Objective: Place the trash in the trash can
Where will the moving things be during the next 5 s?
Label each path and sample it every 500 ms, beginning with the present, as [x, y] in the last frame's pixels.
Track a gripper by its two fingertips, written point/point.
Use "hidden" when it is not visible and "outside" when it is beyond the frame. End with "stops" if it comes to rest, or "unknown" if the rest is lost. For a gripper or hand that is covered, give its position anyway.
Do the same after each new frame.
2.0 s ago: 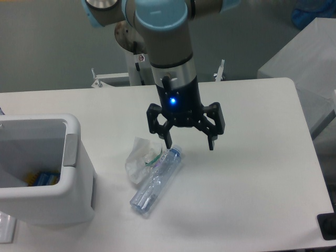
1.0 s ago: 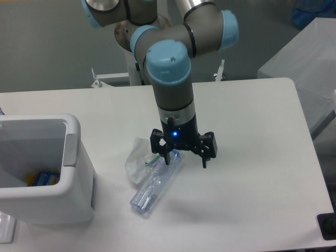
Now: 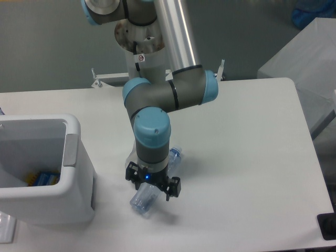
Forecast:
clear plastic bottle: [156, 181] [156, 181] [156, 181] [156, 181] [158, 182] [156, 183] [144, 179] [112, 166] [45, 150] [18, 170] [43, 173]
gripper: [167, 198]/[139, 188] [158, 201]/[132, 190] [155, 202]/[130, 190] [155, 203]/[133, 193] [155, 205]/[139, 197] [180, 214]/[161, 206] [185, 218]/[156, 212] [119, 180]/[84, 173] [14, 166]/outside outside [8, 171]/outside

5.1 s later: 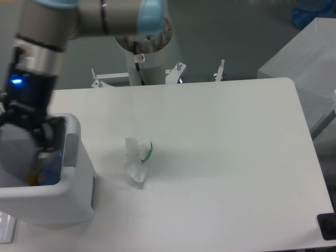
crumpled white and green wrapper: [139, 160] [139, 160] [139, 160] [139, 160] [142, 164] [148, 173] [145, 176] [121, 170] [61, 154] [21, 148] [27, 165]
gripper: [31, 166]/outside [149, 144]/[112, 138] [156, 140]/[130, 130] [145, 146]/[122, 133] [139, 151]/[127, 143] [144, 153]/[144, 153] [155, 162]/[155, 162] [129, 143]/[129, 143] [38, 117]/[38, 117] [25, 125]/[13, 118] [45, 126]/[5, 104]

